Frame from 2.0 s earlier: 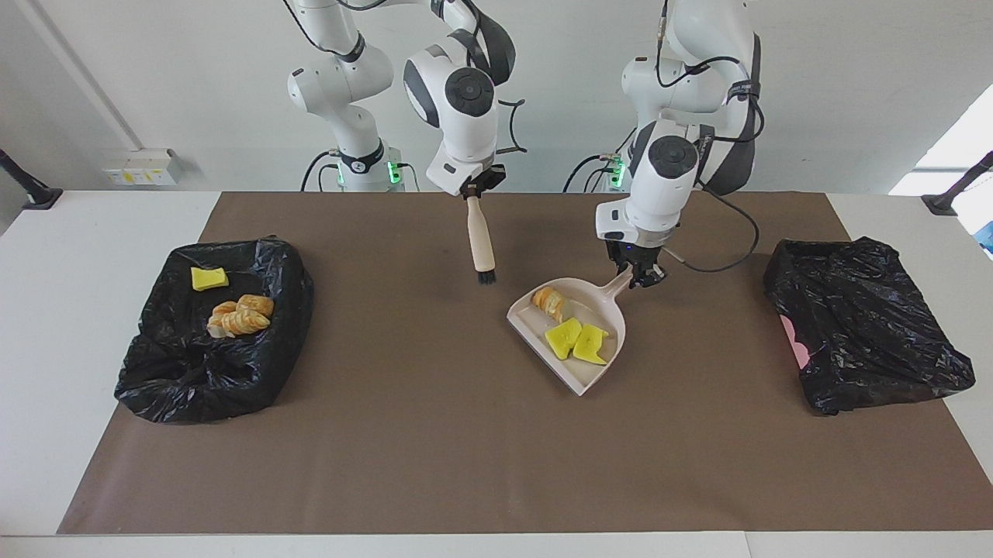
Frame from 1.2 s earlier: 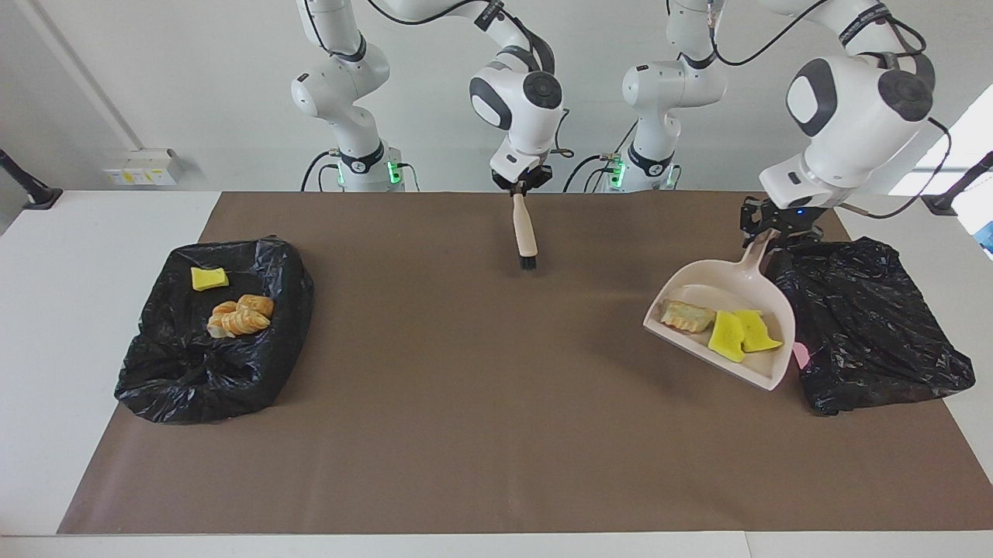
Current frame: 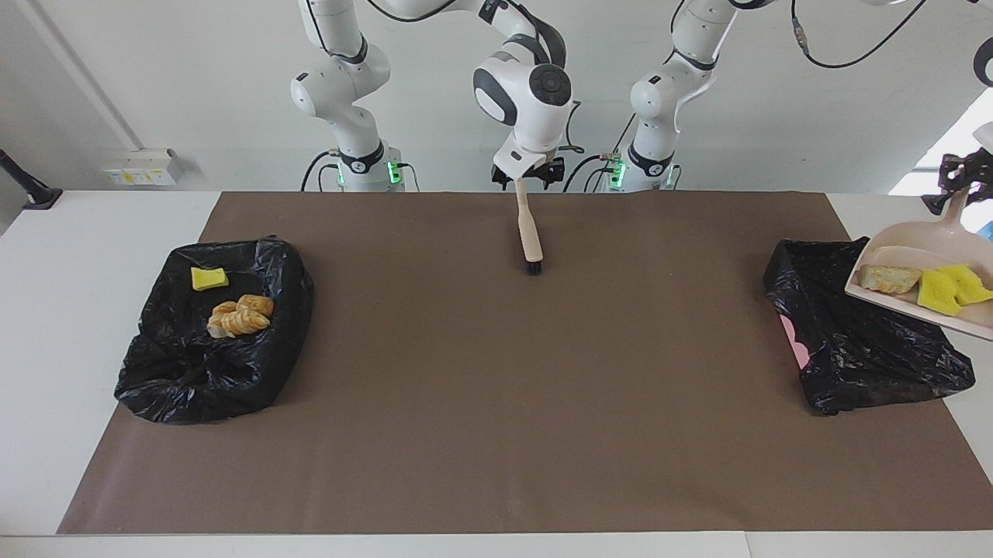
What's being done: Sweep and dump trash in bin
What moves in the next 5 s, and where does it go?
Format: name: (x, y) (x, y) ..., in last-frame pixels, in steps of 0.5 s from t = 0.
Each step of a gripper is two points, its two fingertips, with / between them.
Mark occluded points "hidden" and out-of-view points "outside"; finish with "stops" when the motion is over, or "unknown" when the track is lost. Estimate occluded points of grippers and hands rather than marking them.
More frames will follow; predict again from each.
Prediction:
pale pink dustpan: (928, 274) (923, 273) (919, 273) (933, 273) (928, 265) (886, 282) (853, 297) (787, 315) (636, 354) (574, 367) (531, 371)
croissant: (889, 279) (873, 275) (828, 286) (814, 291) (813, 291) hidden hidden hidden (813, 291) stops
yellow and green sponge piece: (937, 293) (914, 293) (859, 312) (840, 319) (839, 319) hidden hidden hidden (839, 319) stops
yellow sponge piece: (965, 285) (954, 289) (909, 299) (885, 310) (875, 301) hidden hidden hidden (874, 299) stops
robot's left gripper: (945, 198)/(964, 203) (972, 197)/(991, 204) (984, 200)/outside outside outside (930, 207)/(951, 215) (812, 232)/(831, 238) (683, 257)/(701, 261) (640, 281)/(656, 283) (554, 291)/(568, 293) (533, 299)/(547, 301)
robot's right gripper: (506, 187)/(544, 187) (454, 181)/(498, 174) (391, 188)/(440, 181) (308, 199)/(362, 198) (223, 220)/(279, 219) (192, 211)/(248, 214) (192, 189)/(248, 193) stops

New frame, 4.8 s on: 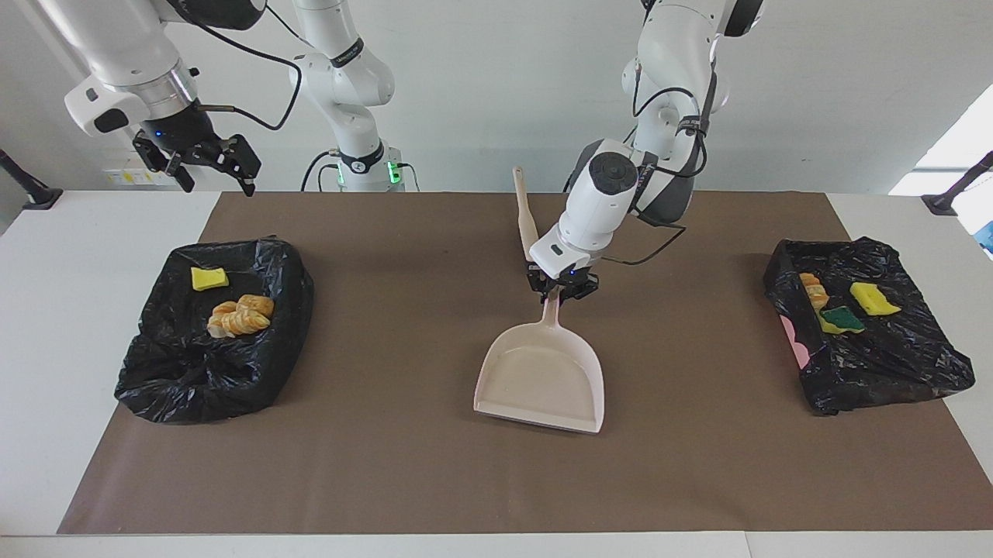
robot's left gripper: (543, 301)/(557, 303) (520, 298)/(534, 300) (521, 306)/(534, 307) (519, 311)/(545, 312) (583, 305)/(628, 301) (680, 278)/(727, 274) (736, 262)/(784, 261) (766, 233)/(819, 232) (781, 189)/(837, 188) (776, 176)/(832, 176) (779, 169)/(836, 169)
robot's right gripper: (193, 188)/(249, 192) (193, 188)/(249, 192) (192, 188)/(249, 192) (193, 188)/(249, 192) (193, 189)/(249, 193) (210, 192)/(267, 194) (262, 219)/(317, 221) (338, 259)/(392, 262) (351, 276)/(404, 282) (244, 243)/(302, 246) (234, 203)/(292, 205)

